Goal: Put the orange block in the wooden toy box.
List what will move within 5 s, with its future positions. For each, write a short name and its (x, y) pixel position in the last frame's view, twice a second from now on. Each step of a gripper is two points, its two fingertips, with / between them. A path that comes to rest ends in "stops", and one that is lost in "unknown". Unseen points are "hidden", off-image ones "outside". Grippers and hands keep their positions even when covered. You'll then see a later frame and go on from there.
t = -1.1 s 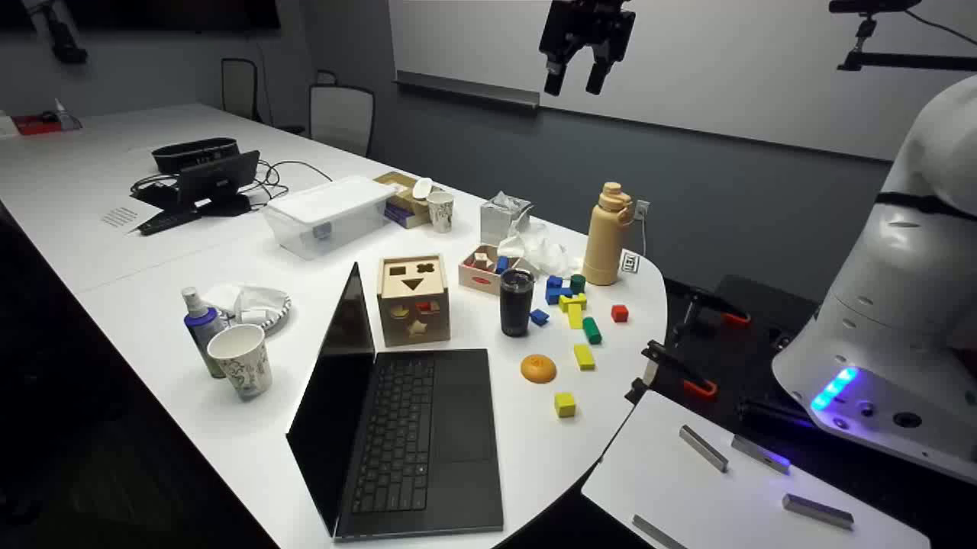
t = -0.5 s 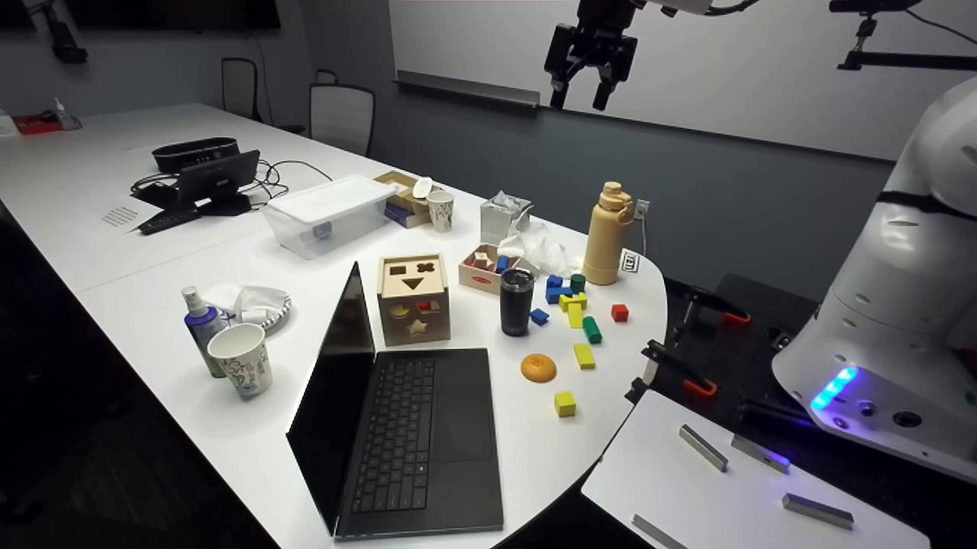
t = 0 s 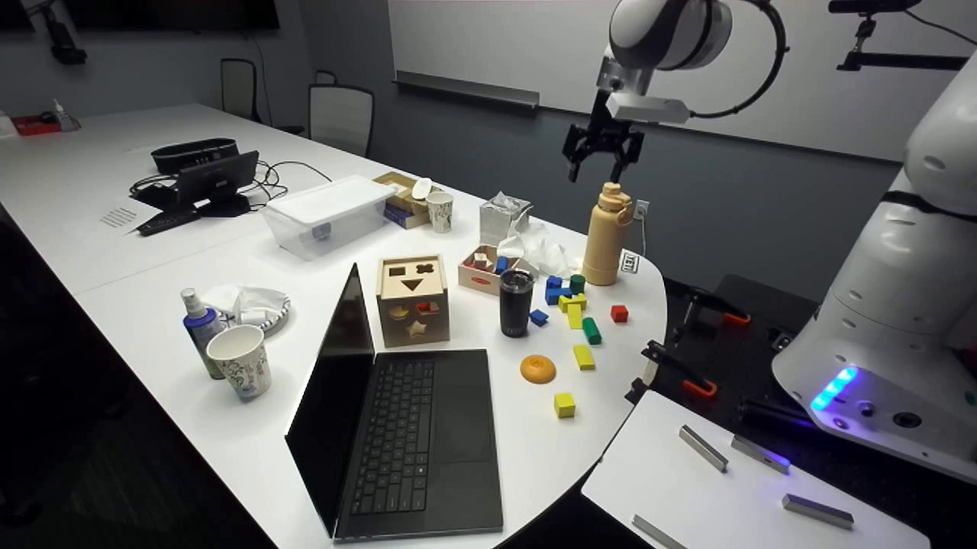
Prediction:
red-orange cube block: (620, 313) (620, 313) (620, 313) (620, 313) (620, 313) (618, 313) (617, 313) (607, 310) (574, 283) (517, 246) (462, 241)
gripper: (611, 182)/(573, 181) (642, 251)/(601, 251) (649, 286)/(608, 282) (649, 302)/(610, 293) (638, 305)/(602, 295) (635, 313)/(599, 304) (625, 316)/(608, 312) (616, 317)/(603, 314) (585, 286)/(571, 286) (523, 246)/(509, 248) (465, 244)/(451, 247)

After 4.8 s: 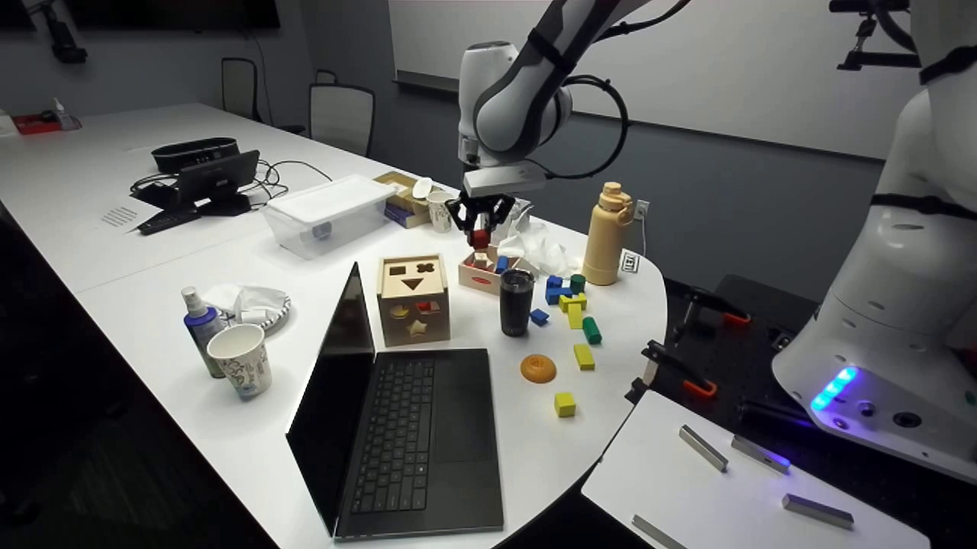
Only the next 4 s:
red-orange cube block: (479, 238) (437, 246) (414, 252) (401, 261) (397, 264) hidden hidden hidden hidden
gripper: (484, 241)/(471, 244) (443, 248)/(430, 251) (419, 254)/(405, 256) (407, 262)/(393, 264) (403, 265)/(389, 267) (405, 267)/(391, 269) (417, 262)/(384, 268) (427, 241)/(388, 247) (454, 214)/(414, 220)

